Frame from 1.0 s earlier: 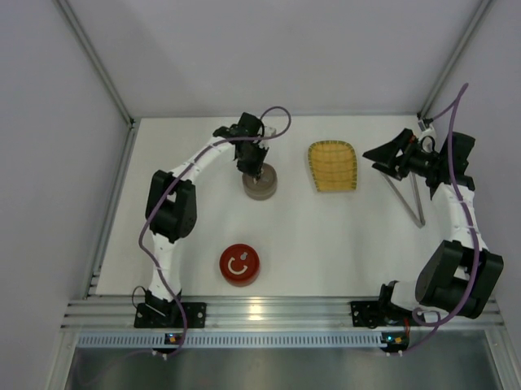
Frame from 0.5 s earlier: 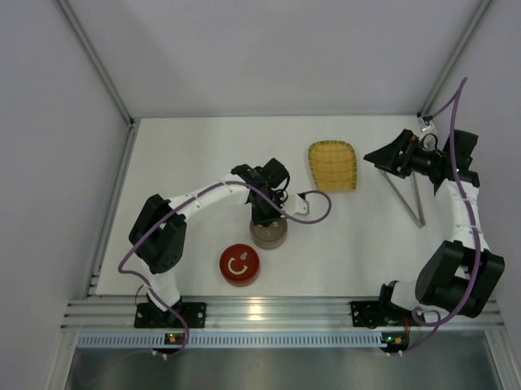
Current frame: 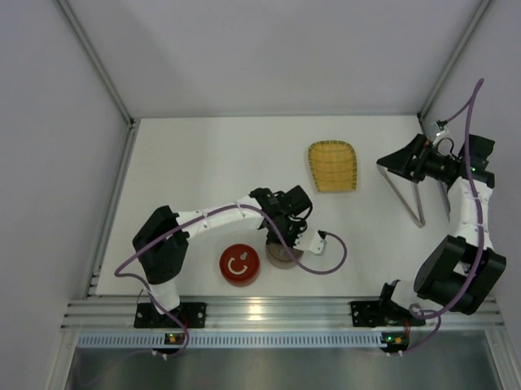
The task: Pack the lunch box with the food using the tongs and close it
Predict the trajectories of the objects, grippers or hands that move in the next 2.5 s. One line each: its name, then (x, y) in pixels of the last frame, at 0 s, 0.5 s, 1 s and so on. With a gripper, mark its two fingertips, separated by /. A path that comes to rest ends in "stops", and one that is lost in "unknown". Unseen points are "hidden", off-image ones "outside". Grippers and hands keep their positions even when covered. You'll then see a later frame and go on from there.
round tan lidded container: (284, 251) (286, 265) stops
robot's left gripper: (283, 245)/(283, 245) (286, 259)/(284, 261) (286, 259)/(280, 269) (291, 246)/(284, 261) (293, 200)/(294, 231) (213, 163)/(236, 173)
robot's right gripper: (378, 161)/(388, 168) (378, 166)/(387, 173) (377, 166)/(386, 174) (377, 166)/(386, 173) (377, 168)/(388, 173) (373, 179)/(394, 175)

